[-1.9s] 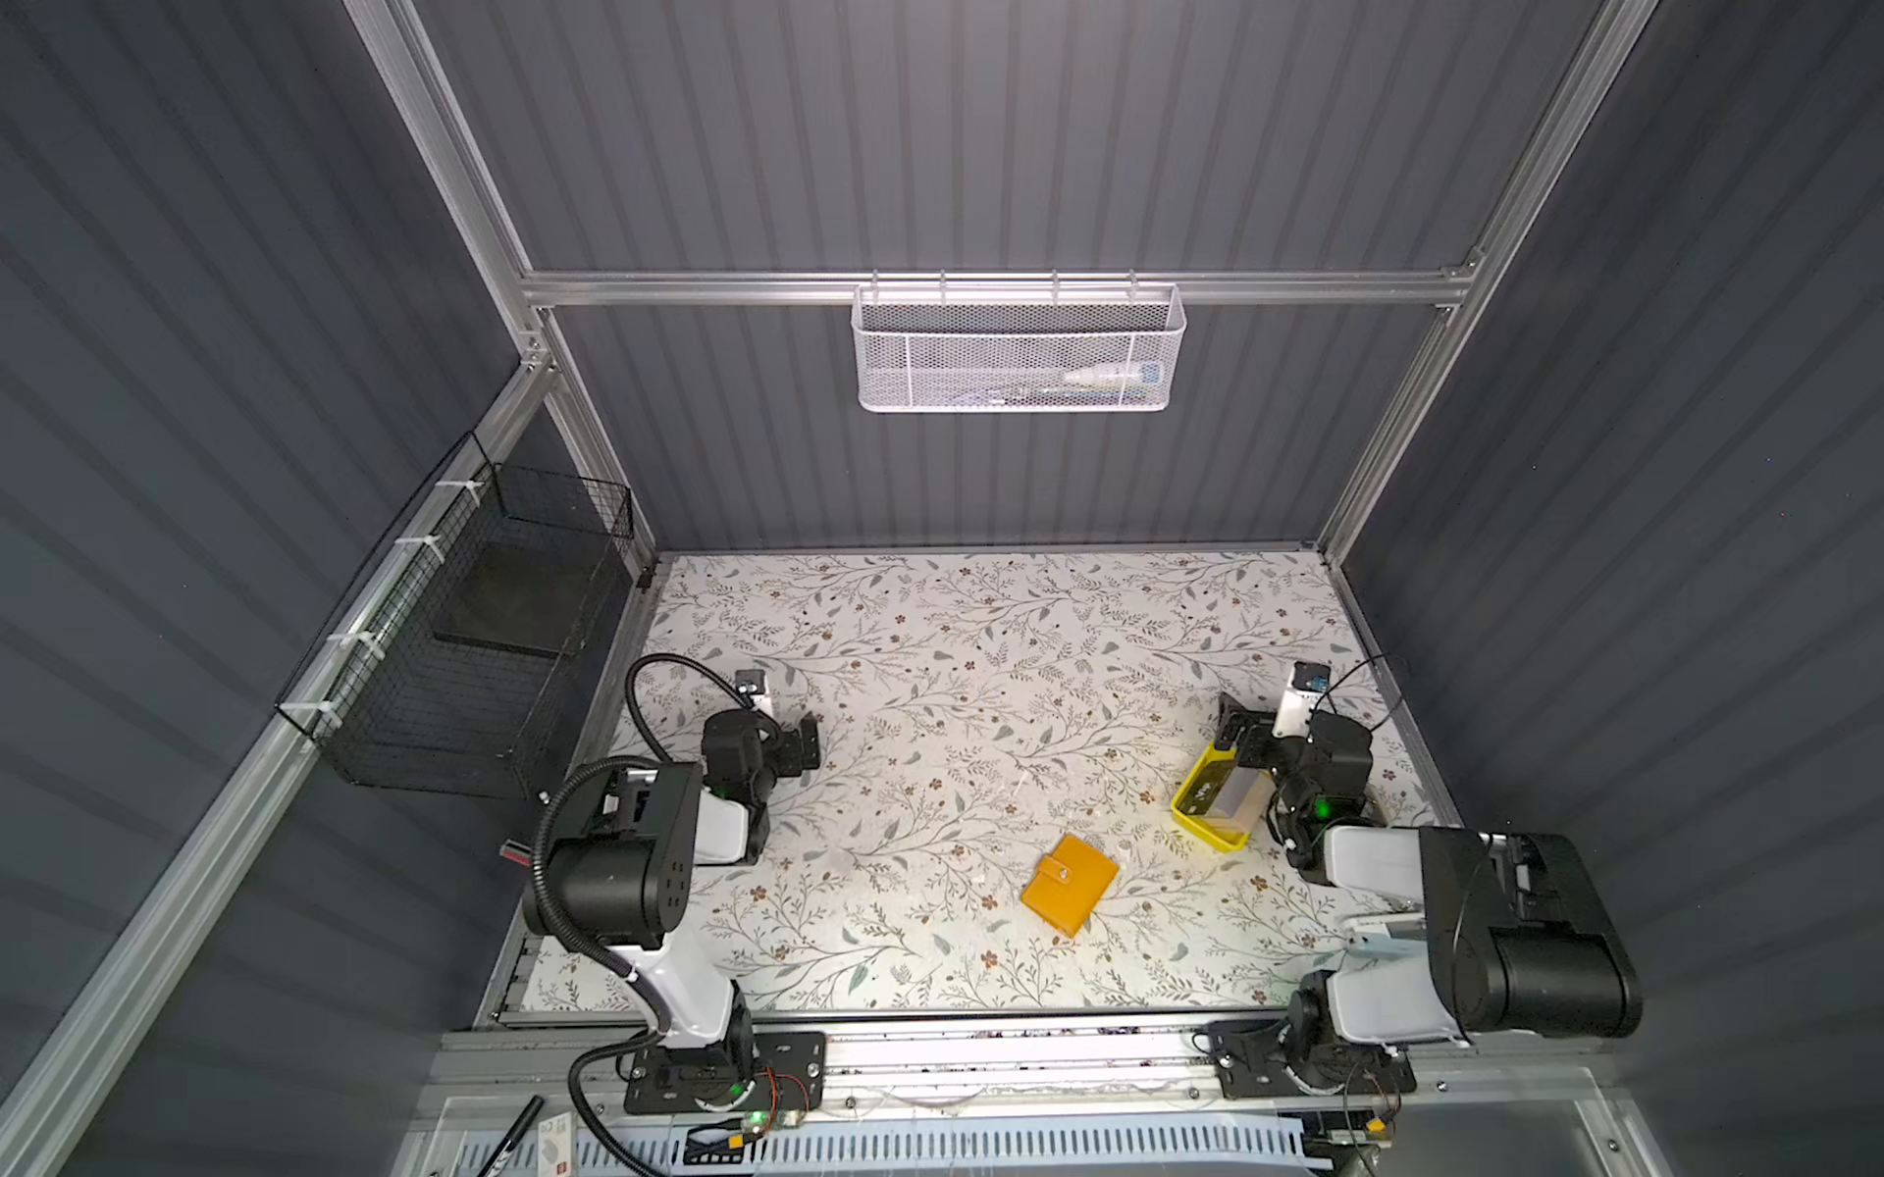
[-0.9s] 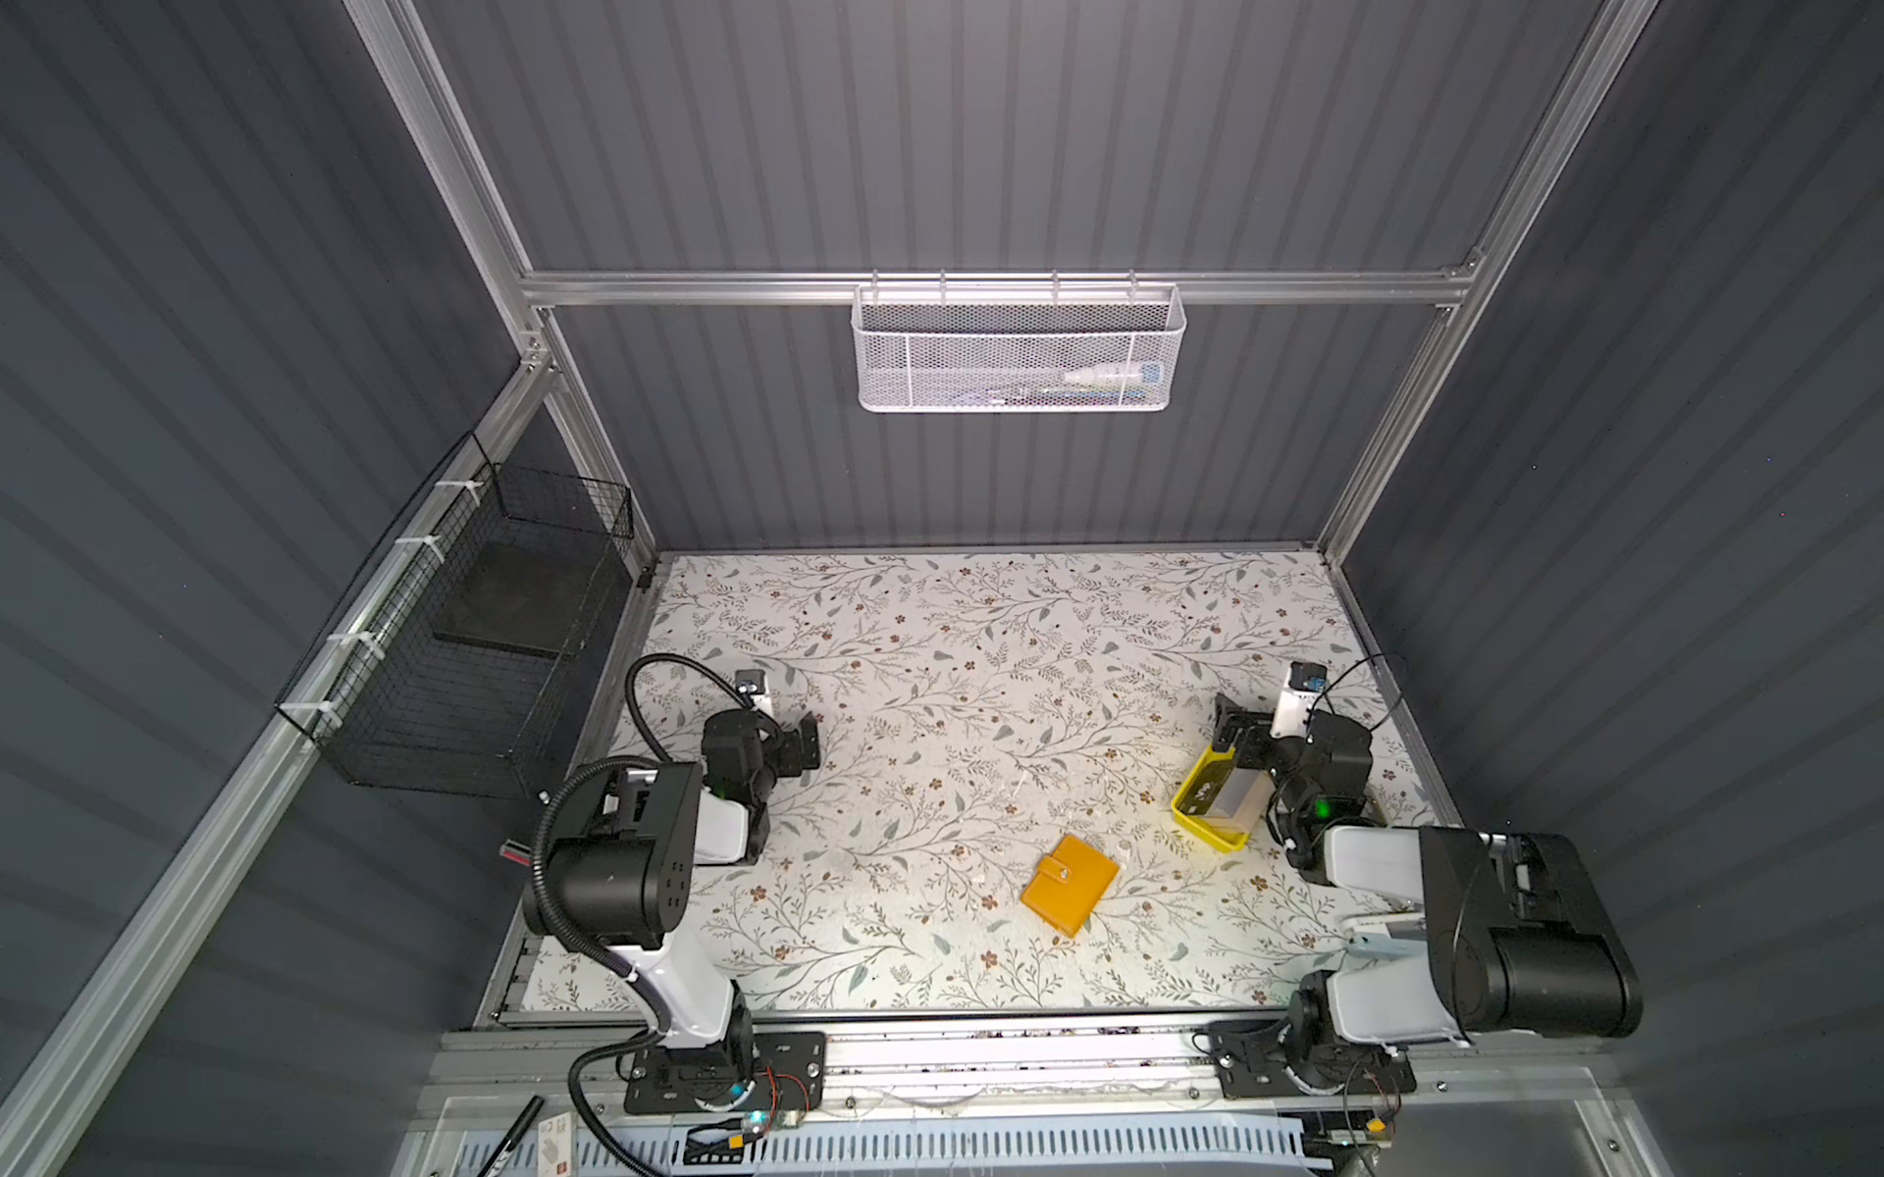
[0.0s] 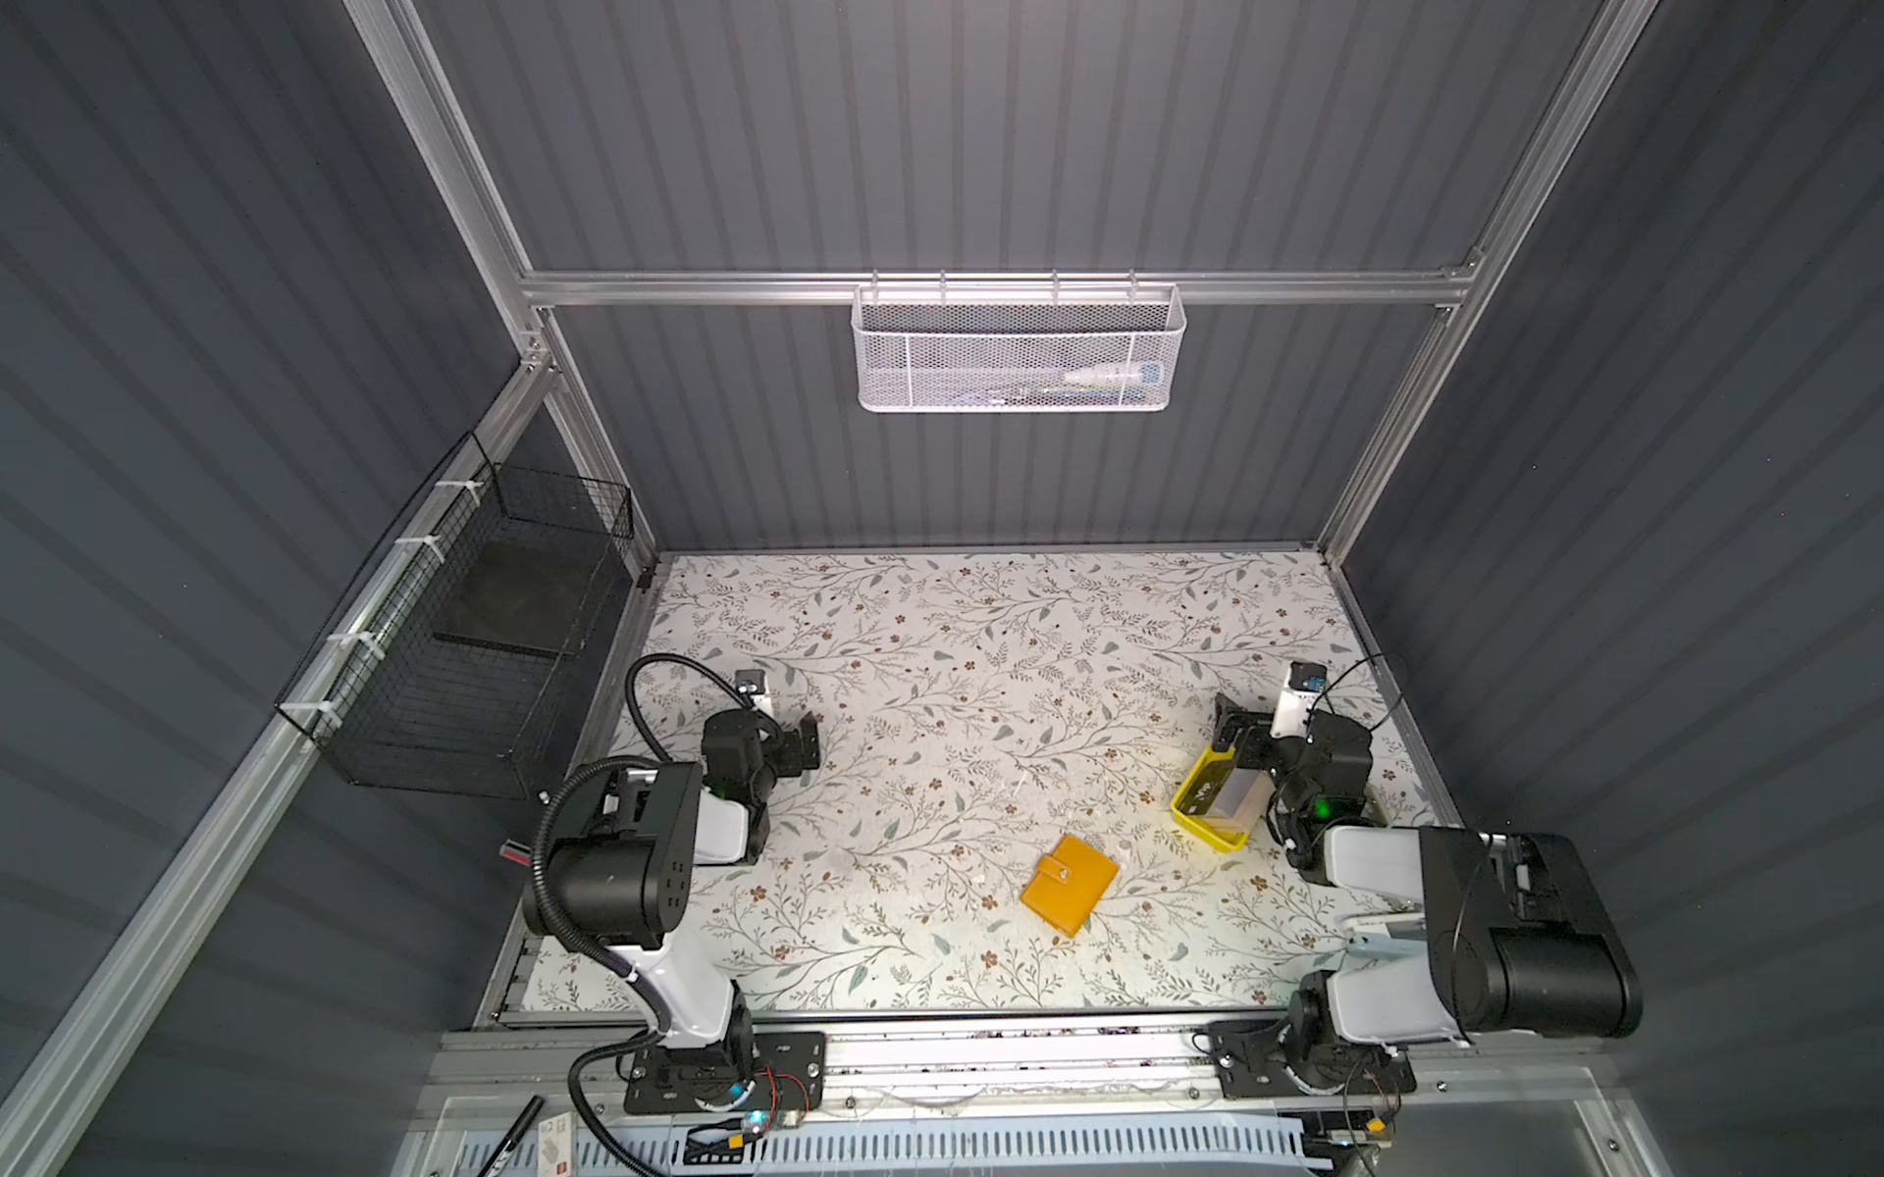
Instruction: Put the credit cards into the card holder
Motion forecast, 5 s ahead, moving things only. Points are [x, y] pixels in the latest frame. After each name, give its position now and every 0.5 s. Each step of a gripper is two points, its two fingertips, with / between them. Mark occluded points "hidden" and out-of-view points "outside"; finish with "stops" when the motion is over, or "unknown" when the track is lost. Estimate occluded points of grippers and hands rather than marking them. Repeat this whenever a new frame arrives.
left gripper: [815, 762]/[813, 718] [811, 755]/[808, 708] [845, 734]/[842, 685] [880, 737]/[879, 689] [898, 739]/[905, 699] [910, 753]/[924, 722] [915, 752]/[930, 720] stops
right gripper: [1216, 742]/[1222, 697] [1226, 732]/[1234, 688] [1242, 716]/[1253, 667] [1203, 724]/[1210, 676] [1138, 786]/[1132, 739] [1115, 843]/[1104, 796] [1103, 893]/[1094, 856] [1095, 911]/[1084, 880] [1071, 894]/[1059, 867] [1035, 858]/[1023, 836] [1043, 888]/[1030, 868]

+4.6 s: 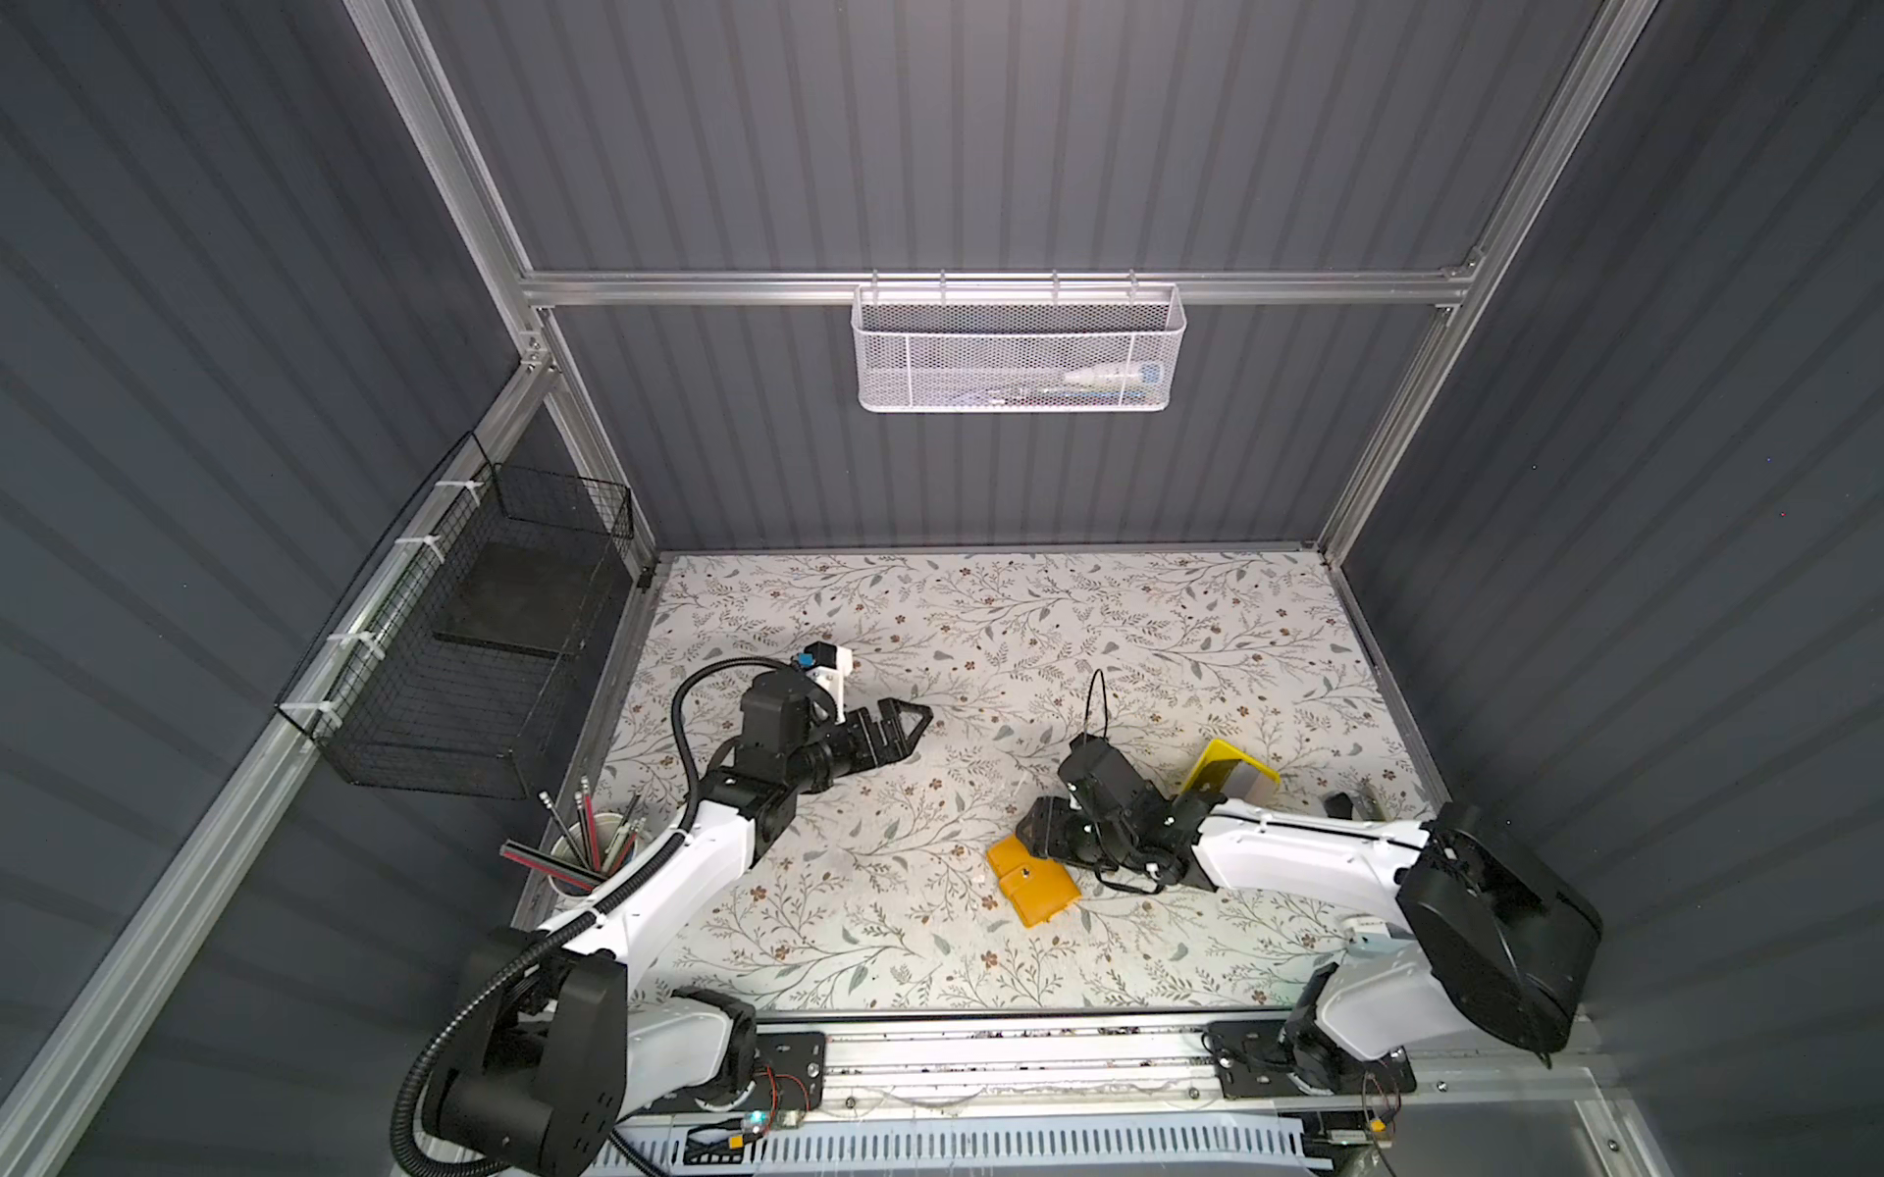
orange card holder: [1033, 877] [1033, 876] [1033, 874] [1032, 873] [1023, 864] [1012, 853] [1010, 853] [1010, 853] [1008, 851] stops
left gripper: [915, 744]/[933, 712] [918, 742]/[936, 709] [921, 739]/[938, 707] [921, 740]/[939, 707] [923, 742]/[940, 709] [926, 750]/[946, 719] [935, 777]/[958, 749] [956, 810]/[977, 788] [967, 805]/[990, 787] [976, 811]/[997, 796] [980, 822]/[1000, 807]
right gripper: [1027, 850]/[1016, 830] [1047, 897]/[1033, 878] [1067, 944]/[1050, 926] [1073, 942]/[1057, 923] [1071, 897]/[1059, 877] [1066, 856]/[1054, 835] [1069, 868]/[1056, 839] [1076, 914]/[1061, 889] [1058, 900]/[1044, 879] [1050, 851]/[1037, 831] [1048, 843]/[1035, 823]

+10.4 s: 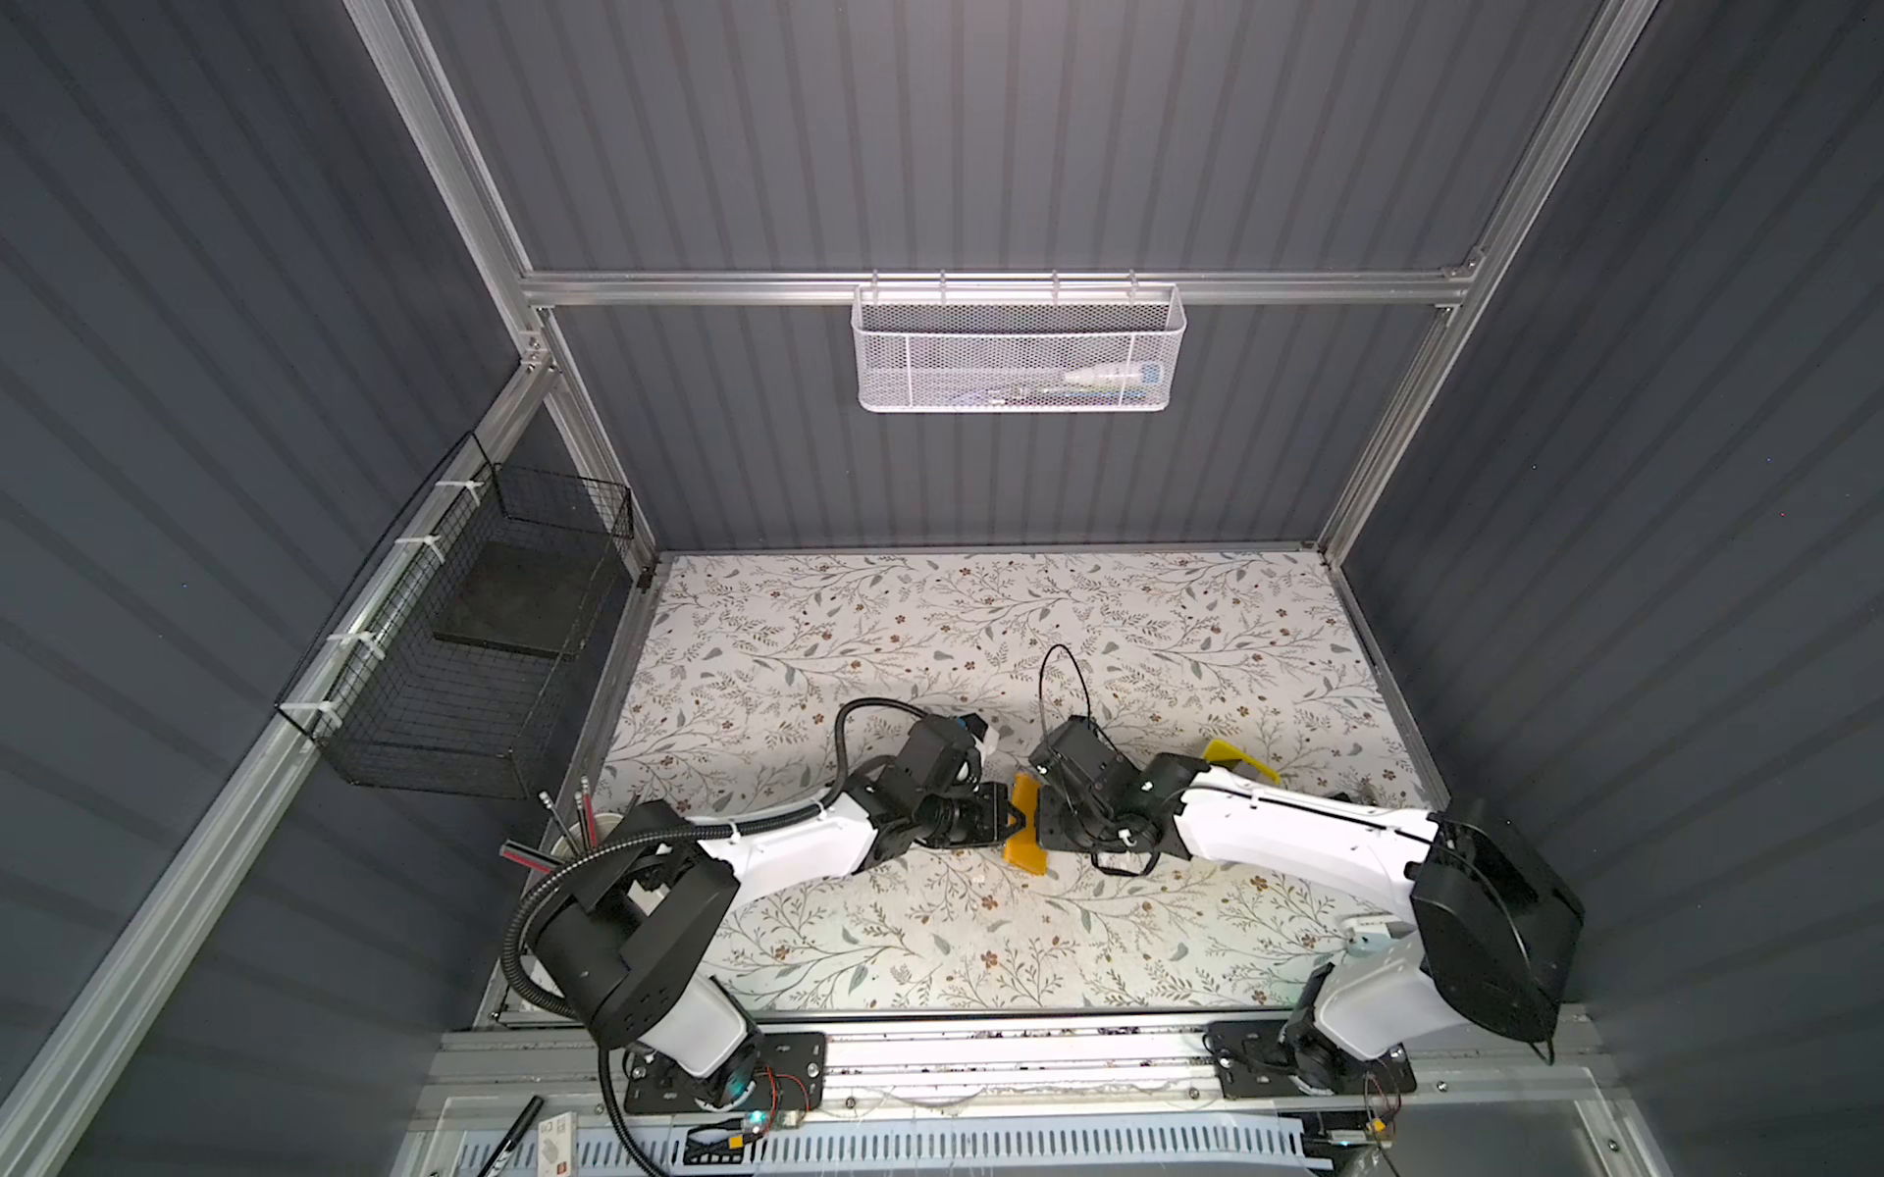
left gripper: [1018, 827]/[1027, 818] [1018, 827]/[1027, 818] [1016, 827]/[1025, 818] [1013, 829]/[1020, 818] [1015, 818]/[1026, 804] [1007, 815]/[1019, 800] [997, 815]/[1009, 800] [986, 815]/[998, 800] [977, 818]/[989, 803] [966, 821]/[977, 806] [955, 832]/[967, 817]
right gripper: [1039, 842]/[1033, 821] [1039, 842]/[1033, 821] [1044, 844]/[1038, 819] [1052, 842]/[1046, 811] [1054, 834]/[1048, 793] stops

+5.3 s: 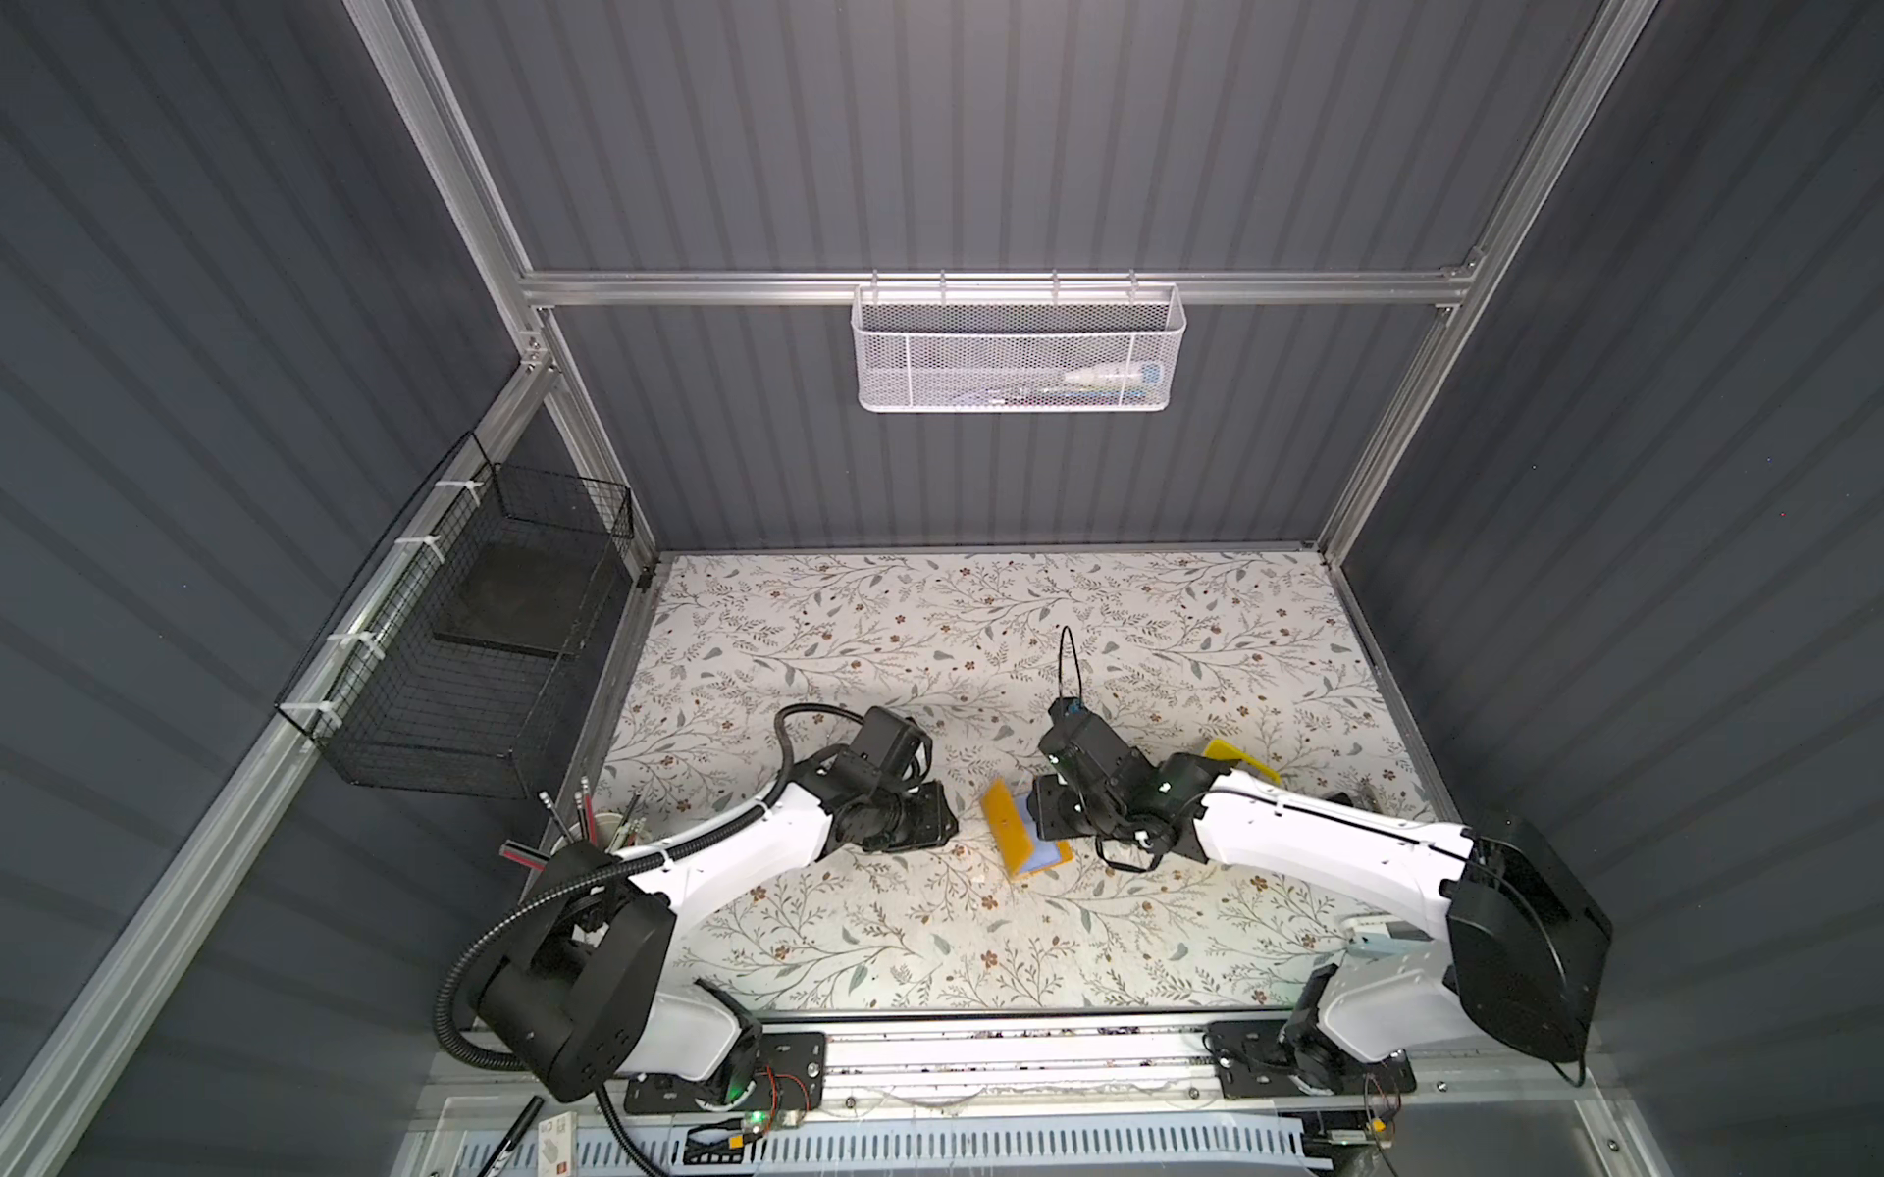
left gripper: [948, 839]/[960, 824] [959, 836]/[971, 824] [970, 834]/[981, 822] [978, 835]/[991, 823] [981, 842]/[995, 830] [983, 844]/[995, 832] [963, 827]/[977, 813] [960, 828]/[974, 815] [964, 850]/[979, 839] [977, 870]/[991, 858] [983, 860]/[997, 848]
right gripper: [1039, 833]/[1030, 792] [1039, 824]/[1030, 783] [1048, 828]/[1040, 787] [1058, 837]/[1052, 796] [1060, 841]/[1053, 802] [1049, 839]/[1038, 808] [1015, 842]/[1004, 815] [1002, 842]/[992, 817] stops

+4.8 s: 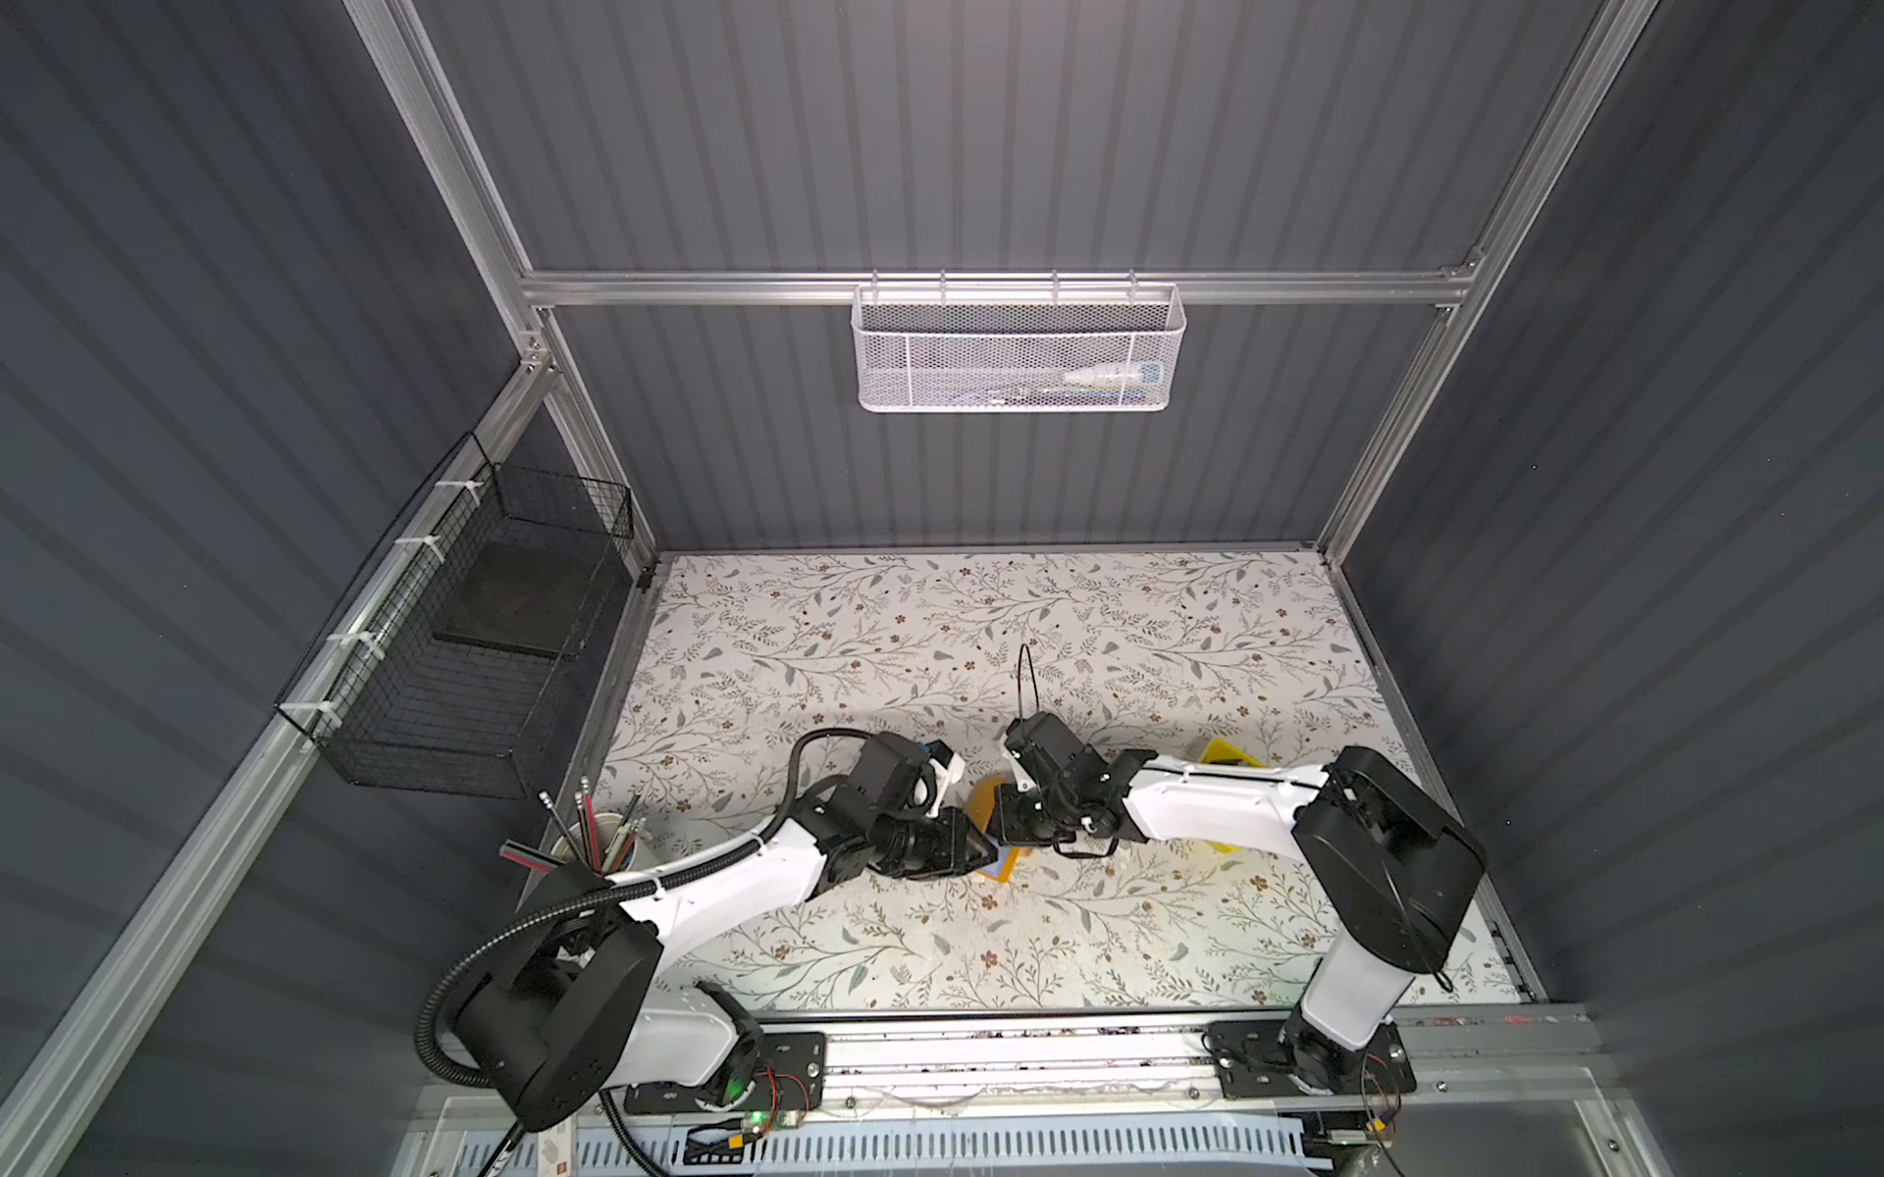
orange card holder: [995, 830] [996, 822] [1000, 813] [1003, 809] [1007, 809] [1011, 808] [1020, 805] [1028, 800] stops
left gripper: [986, 865]/[1001, 853] [979, 852]/[994, 839] [975, 831]/[987, 814] [975, 809]/[990, 791] [985, 794]/[998, 777] [997, 797]/[1010, 781] [1008, 804]/[1024, 791] [1016, 829]/[1032, 819] [1007, 820]/[1022, 809] [998, 809]/[1013, 794] [1010, 818]/[1027, 806]
right gripper: [998, 842]/[989, 821] [999, 843]/[991, 821] [1006, 850]/[1000, 821] [1007, 850]/[1001, 821] [1007, 850]/[1001, 821] [1014, 848]/[1008, 819] [1032, 841]/[1026, 814] [1049, 829]/[1041, 806] [1052, 822]/[1041, 801] [1044, 806]/[1033, 784] [1039, 792]/[1030, 768]

